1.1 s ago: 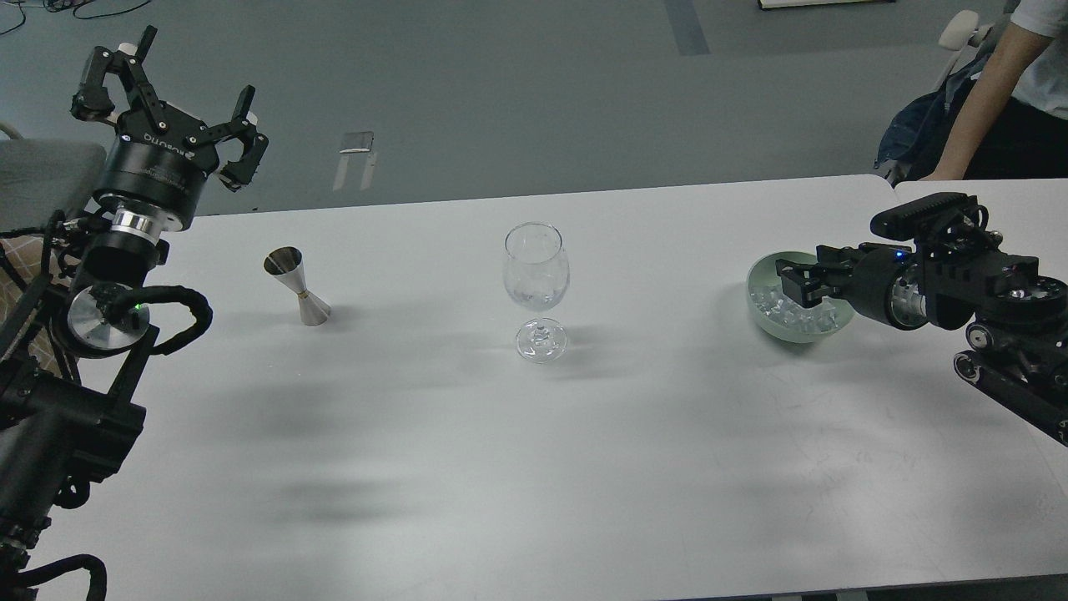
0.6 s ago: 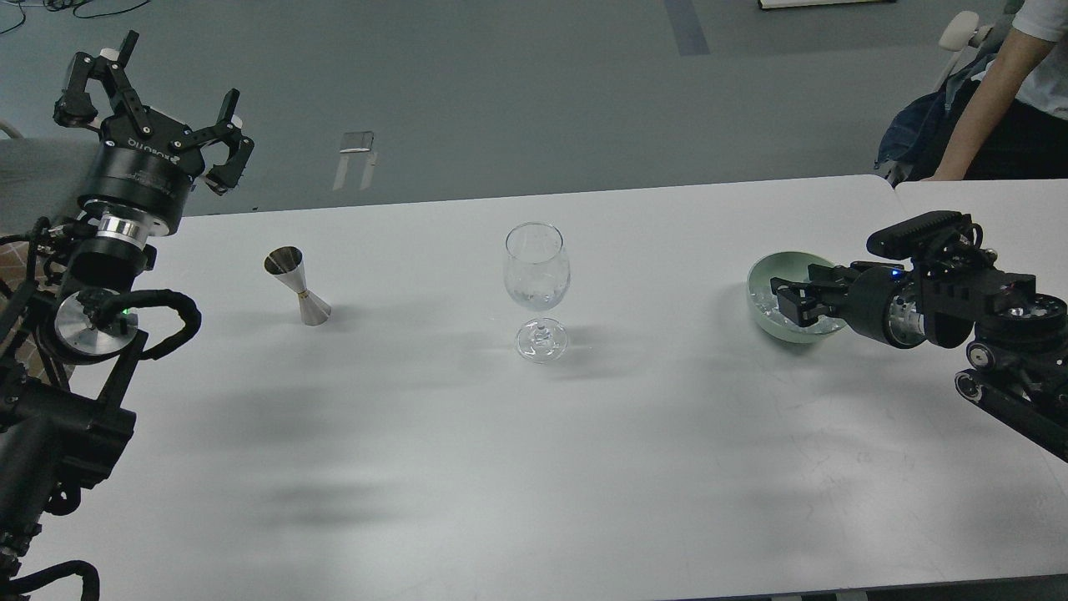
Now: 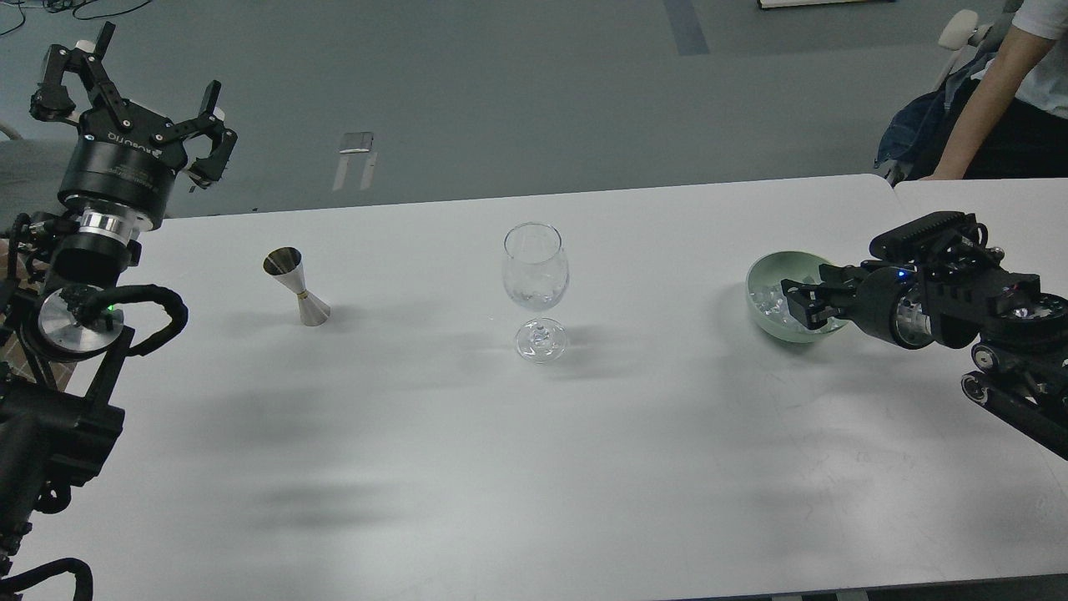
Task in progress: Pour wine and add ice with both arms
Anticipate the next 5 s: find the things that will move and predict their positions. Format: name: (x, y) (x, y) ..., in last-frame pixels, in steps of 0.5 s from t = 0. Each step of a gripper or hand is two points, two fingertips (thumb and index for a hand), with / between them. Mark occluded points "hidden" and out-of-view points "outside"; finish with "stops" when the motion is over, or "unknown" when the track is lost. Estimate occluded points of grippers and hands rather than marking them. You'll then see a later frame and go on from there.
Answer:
clear ice cube: (798, 304) (799, 299) (801, 291) (803, 284) (740, 216) (618, 206) (522, 199) (536, 207) (549, 219) (534, 292) (534, 292)
left robot hand: (215, 83)/(110, 25) (214, 86)/(109, 28) (213, 90)/(108, 32) (212, 93)/(107, 37) (204, 92)/(98, 33) (199, 92)/(93, 32) (195, 92)/(88, 32) (196, 94)/(89, 34) stops
right robot hand: (794, 307)/(783, 285) (798, 301)/(788, 281) (801, 295)/(790, 276) (804, 289)/(793, 272) (736, 232)/(724, 222) (617, 222)/(603, 212) (522, 215)/(507, 206) (536, 224)/(521, 216) (550, 226)/(535, 218) (545, 222)/(528, 207) (552, 110)/(531, 87)
robot's left gripper: (110, 30)/(208, 82) (111, 42)/(207, 92) (110, 43)/(207, 94) (107, 42)/(204, 93) (98, 37)/(196, 89) (100, 41)/(196, 94) (90, 38)/(188, 91) (90, 41)/(188, 94) stops
robot's right gripper: (788, 292)/(814, 281) (790, 296)/(816, 286) (796, 299)/(807, 295) (802, 275)/(809, 272) (753, 146)/(761, 142) (528, 192)/(534, 187) (510, 212)/(518, 206) (526, 221)/(533, 215) (538, 228)/(554, 215) (528, 236)/(565, 206) (540, 40)/(606, 27)

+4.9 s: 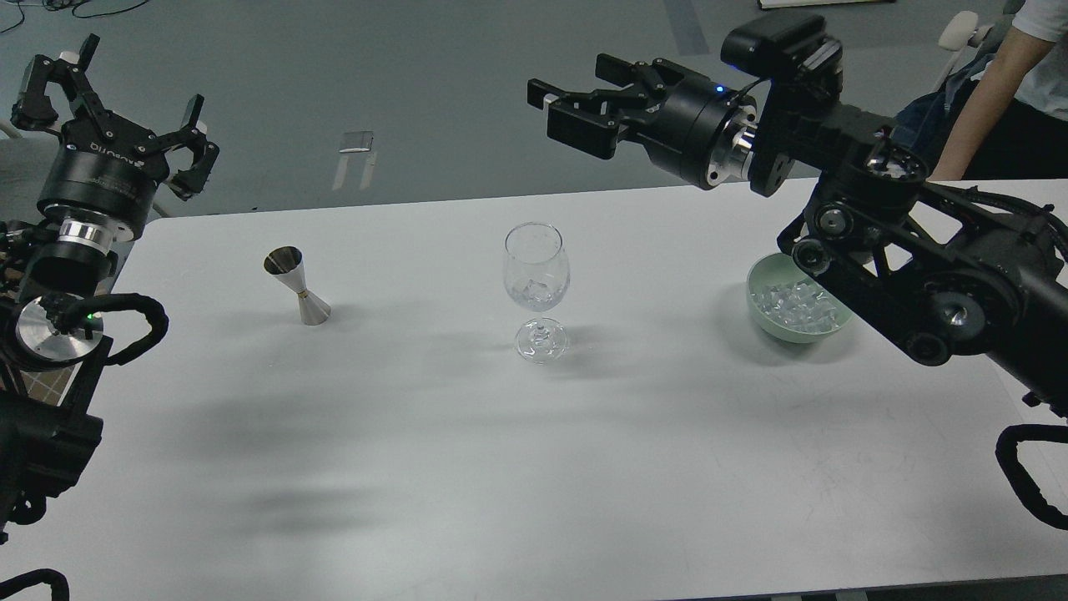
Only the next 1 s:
left robot hand: (199, 97)/(93, 37) (187, 118)/(87, 63) (215, 115)/(115, 62)
right robot hand: (552, 110)/(531, 87) outside (781, 37)/(793, 3)
robot's left gripper: (96, 43)/(192, 97) (86, 67)/(178, 117) (122, 69)/(213, 115)
robot's right gripper: (533, 76)/(598, 55) outside outside

